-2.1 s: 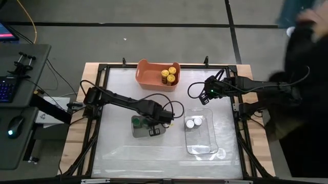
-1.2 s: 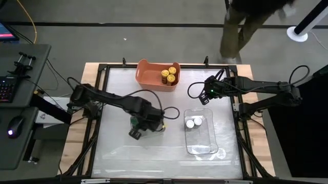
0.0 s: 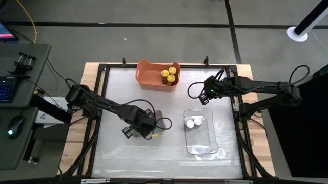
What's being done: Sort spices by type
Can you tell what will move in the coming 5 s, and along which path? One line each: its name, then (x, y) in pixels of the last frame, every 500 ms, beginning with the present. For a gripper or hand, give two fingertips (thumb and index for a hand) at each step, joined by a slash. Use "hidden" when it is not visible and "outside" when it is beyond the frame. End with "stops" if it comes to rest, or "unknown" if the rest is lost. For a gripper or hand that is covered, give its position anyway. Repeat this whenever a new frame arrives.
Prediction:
robot's left gripper: (142, 126)/(142, 126) (161, 111)/(161, 111) (156, 114)/(156, 114) (152, 118)/(152, 118) (150, 119)/(150, 119) (145, 125)/(145, 125) (145, 131)/(145, 131) (145, 130)/(145, 130) (143, 126)/(143, 126) (142, 126)/(142, 126) (148, 118)/(148, 118)

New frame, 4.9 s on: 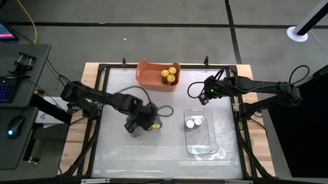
robot's left gripper: (147, 121)/(147, 121) (150, 100)/(150, 100) (154, 106)/(154, 106) (155, 113)/(155, 113) (158, 94)/(158, 94) (144, 101)/(144, 101) (135, 105)/(135, 105) stops
robot's right gripper: (204, 93)/(204, 93) (204, 94)/(204, 94) (204, 94)/(204, 94) (204, 94)/(204, 94) (204, 93)/(204, 93) (202, 94)/(202, 94) (199, 96)/(199, 96) (203, 103)/(203, 103) (202, 100)/(202, 100) (203, 103)/(203, 103) (202, 106)/(202, 106)

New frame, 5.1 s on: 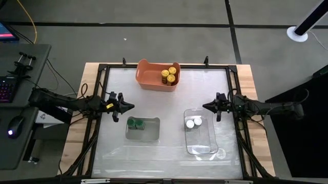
robot's left gripper: (134, 106)/(134, 106) (134, 106)/(134, 106) (124, 101)/(124, 101) (126, 101)/(126, 101) stops

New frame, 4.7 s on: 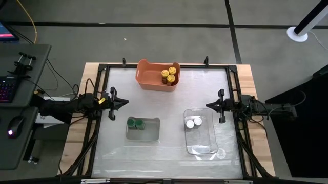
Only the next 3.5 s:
hand on the left: outside (16, 156)/(29, 155) (3, 162)/(10, 159) (1, 145)/(13, 140) (3, 131)/(17, 122) (5, 130)/(15, 117) stops

